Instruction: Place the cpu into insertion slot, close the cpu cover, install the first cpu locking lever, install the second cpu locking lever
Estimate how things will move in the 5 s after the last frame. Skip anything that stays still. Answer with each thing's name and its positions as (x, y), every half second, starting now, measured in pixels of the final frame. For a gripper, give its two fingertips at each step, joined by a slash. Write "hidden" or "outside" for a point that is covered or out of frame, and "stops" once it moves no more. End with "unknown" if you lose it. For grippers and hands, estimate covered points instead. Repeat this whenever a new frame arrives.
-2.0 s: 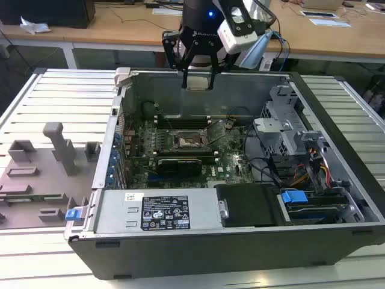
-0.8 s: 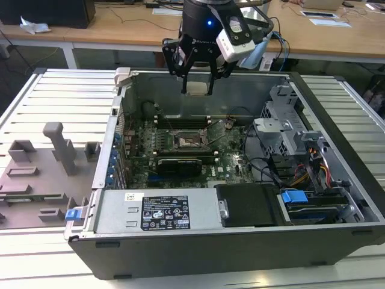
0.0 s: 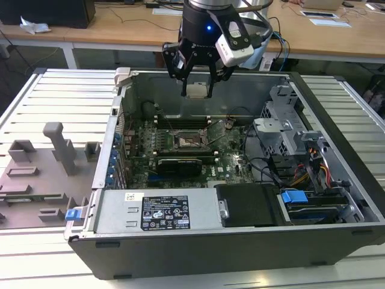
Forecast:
square silver CPU: (197, 92) (197, 93) (196, 94) (196, 95) (196, 97) (196, 98) (196, 101) (195, 102) (195, 103) stops
gripper: (207, 95)/(185, 94) (207, 96)/(185, 95) (207, 97)/(185, 96) (206, 99)/(185, 98) (206, 100)/(185, 99) (206, 102)/(185, 101) (206, 104)/(185, 103) (206, 106)/(185, 105) (205, 107)/(185, 106) stops

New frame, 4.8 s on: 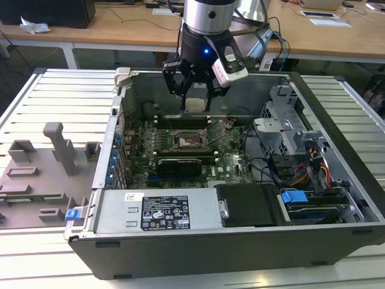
square silver CPU: (195, 105) (195, 107) (195, 108) (194, 110) (194, 111) (194, 111) (194, 111) (194, 112) stops
gripper: (205, 109)/(185, 109) (205, 111)/(184, 110) (205, 112)/(184, 112) (205, 114)/(184, 113) (204, 115)/(184, 114) stops

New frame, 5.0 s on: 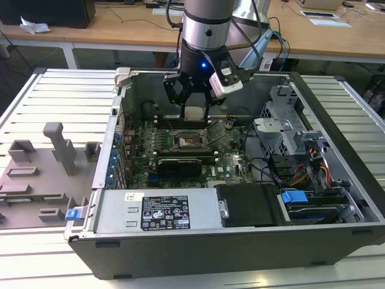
gripper: (204, 117)/(184, 117) (203, 118)/(184, 118) (203, 119)/(184, 118) (203, 120)/(184, 119) (203, 122)/(184, 121) (203, 123)/(184, 122) (202, 121)/(183, 120) (202, 121)/(183, 120) (202, 123)/(183, 122) stops

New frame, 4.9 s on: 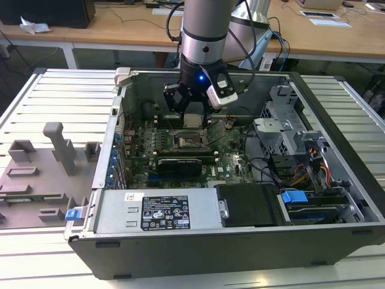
gripper: (202, 125)/(183, 124) (202, 126)/(184, 124) (203, 126)/(184, 124) (203, 127)/(185, 124) (203, 128)/(185, 124) (203, 129)/(186, 124) (204, 130)/(186, 124) (204, 131)/(187, 124) (204, 131)/(187, 124) stops

